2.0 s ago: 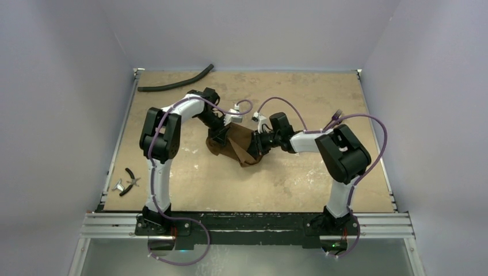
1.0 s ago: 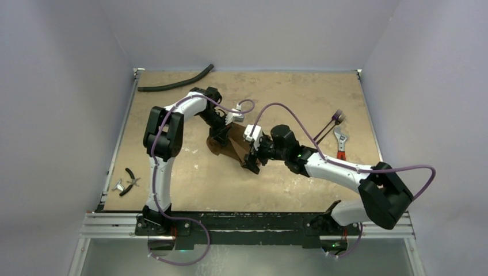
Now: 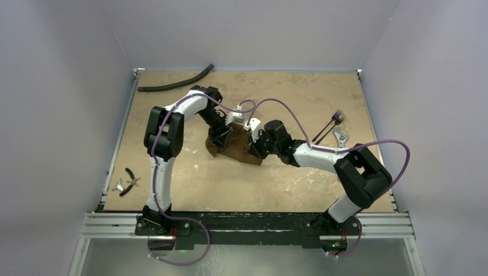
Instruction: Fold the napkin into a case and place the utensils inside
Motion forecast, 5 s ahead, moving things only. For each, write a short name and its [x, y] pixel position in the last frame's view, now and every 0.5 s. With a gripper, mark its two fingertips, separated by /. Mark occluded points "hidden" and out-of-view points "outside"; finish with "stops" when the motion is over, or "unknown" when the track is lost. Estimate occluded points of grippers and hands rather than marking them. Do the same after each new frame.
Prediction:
left gripper: [220, 148]/[226, 146] [217, 138]/[223, 137] [216, 143]/[225, 139] [213, 133]/[223, 120] [207, 131]/[214, 111] [200, 148]/[206, 129] [198, 147]/[200, 125] [195, 141]/[195, 118] [197, 156]/[206, 141] [200, 162]/[210, 150] [205, 167]/[214, 157]
right gripper: [255, 156]/[250, 150] [258, 157]/[253, 151] [251, 157]/[246, 151] [244, 152]/[238, 147] [233, 151]/[226, 147] [227, 149]/[221, 143] [224, 149]/[218, 143] [218, 148]/[214, 142] [225, 146]/[220, 141] [231, 142]/[226, 138] [236, 137]/[230, 133]

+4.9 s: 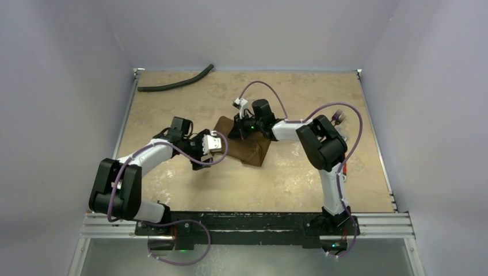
left gripper: [204, 168]/[213, 158] [211, 160]/[219, 153] [216, 152]/[222, 146] [220, 145]/[225, 140] [219, 138]/[224, 134] [206, 149]/[217, 142] [205, 158]/[219, 150] [209, 156]/[222, 149] [216, 144]/[223, 140] [222, 139]/[227, 134] [230, 143]/[237, 138]

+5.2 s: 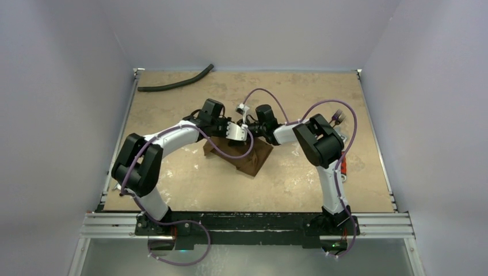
left gripper: [233, 145]/[241, 140] [191, 126]/[201, 111] [214, 128]/[220, 120] [221, 129]/[227, 123] [221, 129]/[227, 123] [221, 129]/[227, 123] [220, 128]/[227, 121] [213, 134]/[220, 127] [210, 134]/[219, 123] [203, 127]/[210, 111] [210, 141]/[217, 130]
right gripper: [240, 141]/[235, 136] [239, 135]/[230, 129] [216, 158]/[212, 152] [210, 169]/[206, 163] [207, 171]/[204, 164] [206, 169]/[204, 163] [215, 152]/[212, 146] [224, 152]/[220, 146] [231, 147]/[226, 140] [232, 144]/[226, 138] [231, 137]/[227, 131]

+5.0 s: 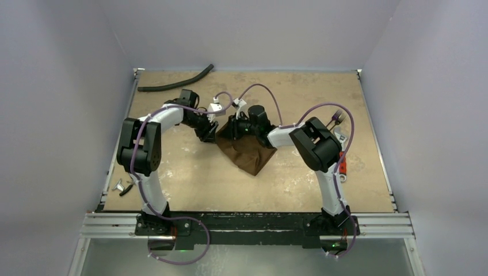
left gripper: [210, 142]/[217, 130] [211, 133]/[217, 124] [216, 128]/[223, 111] [219, 122]/[228, 101] [223, 149]/[231, 132] [242, 133]/[252, 117] [242, 129]/[256, 113] [232, 135]/[247, 121] [226, 153]/[242, 144] [224, 156]/[239, 149] [222, 162]/[237, 156]
right gripper: [230, 138]/[226, 133] [235, 128]/[239, 112] [238, 124]/[247, 105] [253, 133]/[258, 114] [265, 146]/[264, 137] [253, 166]/[249, 161] [255, 163]/[250, 158] [266, 150]/[261, 145] [278, 141]/[274, 137] [278, 145]/[274, 141] [277, 146]/[273, 143]

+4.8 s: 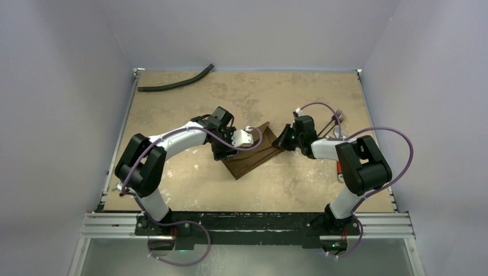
left gripper: [222, 159]/[236, 154] [223, 165]/[237, 159] [223, 159]/[232, 155] [226, 159]/[233, 156] [230, 166]/[236, 162] [232, 166]/[237, 162] [232, 165]/[237, 161] [232, 166]/[237, 162] [228, 154]/[238, 149] [227, 147]/[237, 142] [226, 151]/[234, 147]
right gripper: [277, 146]/[273, 143] [277, 146]/[273, 143] [277, 146]/[273, 143] [278, 146]/[274, 143] [280, 145]/[277, 141] [282, 143]/[279, 138] [277, 133]/[274, 128] [272, 135]/[268, 131] [272, 138]/[268, 134] [274, 136]/[269, 132] [263, 131]/[259, 127]

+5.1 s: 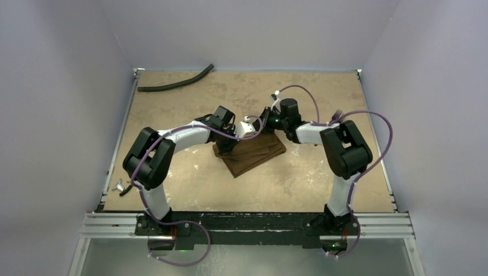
left gripper: [226, 152]/[233, 148] [226, 151]/[233, 148] [227, 151]/[233, 148] [220, 150]/[227, 146] [217, 151]/[224, 147] [215, 155]/[223, 151] [218, 149]/[226, 145] [219, 149]/[226, 144] [219, 150]/[226, 146] [223, 155]/[230, 151] [224, 156]/[231, 152]
right gripper: [261, 130]/[257, 126] [265, 137]/[261, 133] [268, 140]/[264, 136] [256, 137]/[252, 133] [247, 141]/[243, 137] [245, 146]/[240, 142] [238, 148]/[233, 144] [239, 149]/[234, 146] [239, 149]/[235, 146] [244, 142]/[240, 138] [242, 133]/[238, 129]

